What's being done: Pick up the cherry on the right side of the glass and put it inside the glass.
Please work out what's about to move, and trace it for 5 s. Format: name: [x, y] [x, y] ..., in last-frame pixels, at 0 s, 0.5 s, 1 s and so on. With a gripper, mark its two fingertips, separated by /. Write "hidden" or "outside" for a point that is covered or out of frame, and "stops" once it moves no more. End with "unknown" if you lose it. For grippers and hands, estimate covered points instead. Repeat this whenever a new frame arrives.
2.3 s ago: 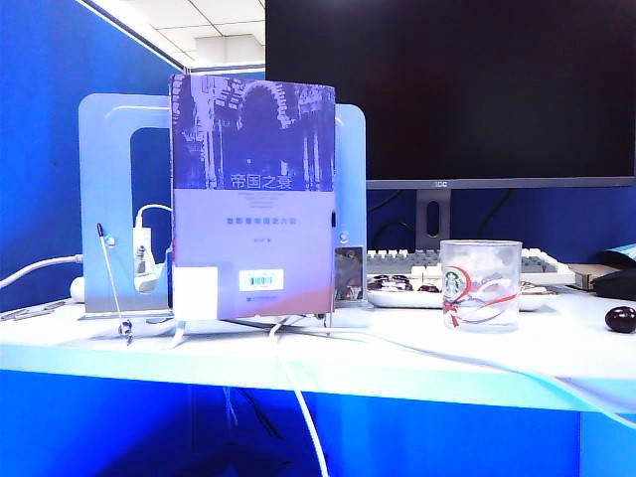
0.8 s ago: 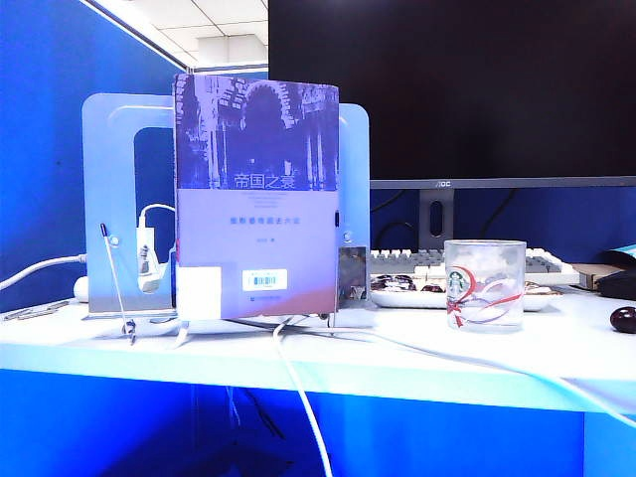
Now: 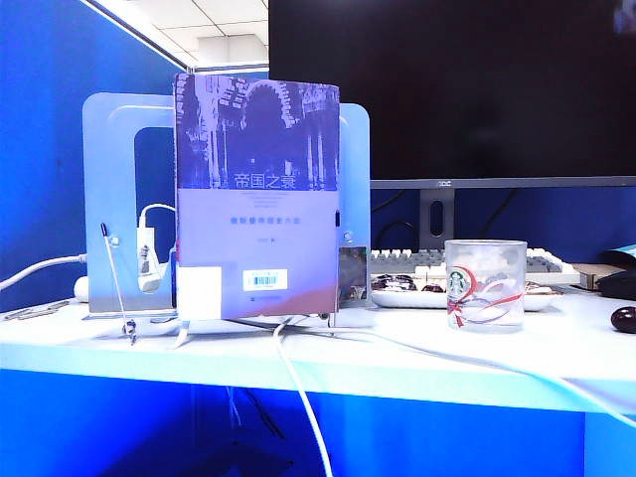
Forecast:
dark red cherry: [628, 320] [628, 320] [628, 320] [628, 320] [628, 320] [628, 320] [628, 320] [631, 320] [632, 320] [625, 302] [604, 251]
robot's right gripper: outside [627, 250]/outside [590, 277]/outside [590, 303]/outside [593, 326]/outside [599, 328]/outside [611, 331]/outside [625, 333]/outside [632, 332]/outside [623, 320]/outside [603, 263]/[620, 263]

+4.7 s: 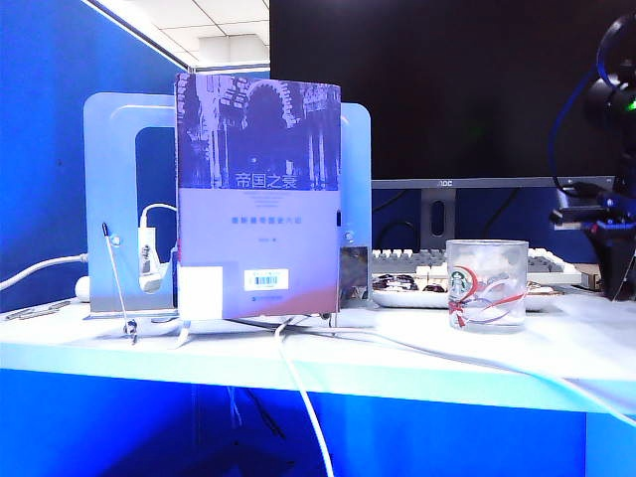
dark red cherry: [619, 289] [591, 220] [542, 169] [502, 168] [485, 211] [494, 276] [490, 306] [485, 306] stops
robot's right gripper: [609, 295]/[631, 294] [596, 229]/[613, 229] [523, 164]/[536, 171] [482, 158]/[494, 167] [475, 216]/[488, 225] [463, 220]/[507, 247] [463, 214]/[504, 238] [475, 120]/[475, 121] outside outside outside

